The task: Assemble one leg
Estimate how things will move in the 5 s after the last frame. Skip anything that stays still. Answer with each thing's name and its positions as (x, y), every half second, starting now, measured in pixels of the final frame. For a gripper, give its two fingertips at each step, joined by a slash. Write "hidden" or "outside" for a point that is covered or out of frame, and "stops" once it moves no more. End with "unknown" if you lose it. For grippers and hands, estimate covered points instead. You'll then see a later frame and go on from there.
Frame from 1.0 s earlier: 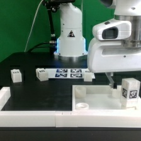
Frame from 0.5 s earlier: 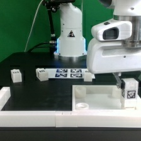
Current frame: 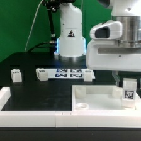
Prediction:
robot gripper: (121, 86)/(138, 87) (121, 85)/(135, 90) (123, 83)/(134, 92) (116, 82)/(140, 93) (115, 86)/(140, 89) (116, 88)/(140, 86) (118, 87)/(138, 88) (120, 86)/(136, 89) (119, 84)/(139, 92) (118, 82)/(140, 95) (113, 86)/(140, 89)

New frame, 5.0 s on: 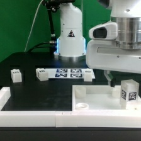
robot gripper: (113, 86)/(140, 89) (115, 89)/(140, 87) (121, 89)/(138, 86) (121, 89)/(139, 88) (120, 86)/(136, 90) (121, 83)/(136, 92) (118, 84)/(139, 91) (114, 86)/(140, 88) (115, 89)/(140, 86) (122, 89)/(138, 87) (120, 87)/(138, 89)

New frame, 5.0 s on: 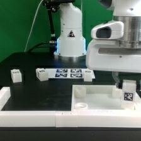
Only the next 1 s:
white table leg with tags: (128, 95) (119, 93) (120, 93)
white square tabletop: (107, 101) (96, 98) (98, 99)
robot gripper: (120, 87)/(138, 89) (111, 84)/(127, 90) (104, 81)/(126, 93)

